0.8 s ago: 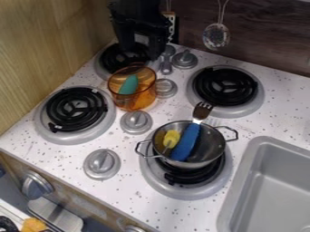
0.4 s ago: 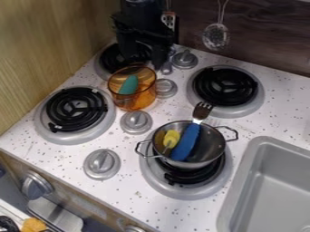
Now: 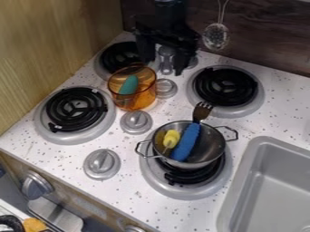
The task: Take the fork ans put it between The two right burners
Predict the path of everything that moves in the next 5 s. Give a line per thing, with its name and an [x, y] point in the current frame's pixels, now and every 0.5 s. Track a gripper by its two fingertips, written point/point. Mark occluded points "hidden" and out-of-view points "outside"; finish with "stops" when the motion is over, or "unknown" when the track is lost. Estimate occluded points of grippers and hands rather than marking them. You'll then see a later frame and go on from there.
blue-handled fork: [191, 133] [191, 133] [191, 133] [191, 133] [191, 133] [191, 133] [191, 133] [192, 126] [194, 115] [197, 103] [186, 94]
yellow-handled spatula with grey head: [170, 141] [170, 141] [170, 141] [170, 141] [170, 141] [170, 140] [170, 140] [172, 142] [176, 144] [180, 146] [182, 147]
black robot gripper: [146, 65]/[177, 75] [171, 79]/[206, 89] [186, 90]/[223, 100] [186, 100]/[222, 110] [185, 109]/[221, 119] [185, 117]/[218, 126] [188, 118]/[212, 124] [192, 111]/[212, 117] [197, 100]/[215, 106] [201, 88]/[219, 94] [192, 78]/[209, 85]

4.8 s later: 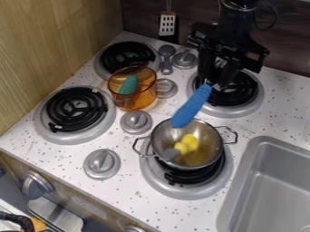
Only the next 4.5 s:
blue-handled fork: [199, 96] [167, 92] [136, 87] [133, 90] [135, 96] [161, 102] [174, 103] [178, 107] stops
black robot gripper: [204, 80]/[221, 87] [174, 74]/[191, 81] [145, 67]/[162, 74] [143, 71]/[158, 79] [144, 77]/[159, 86] [170, 83]/[185, 92] [182, 86]/[197, 95] [178, 91]/[200, 104] [171, 81]/[201, 96] [161, 72]/[194, 88]

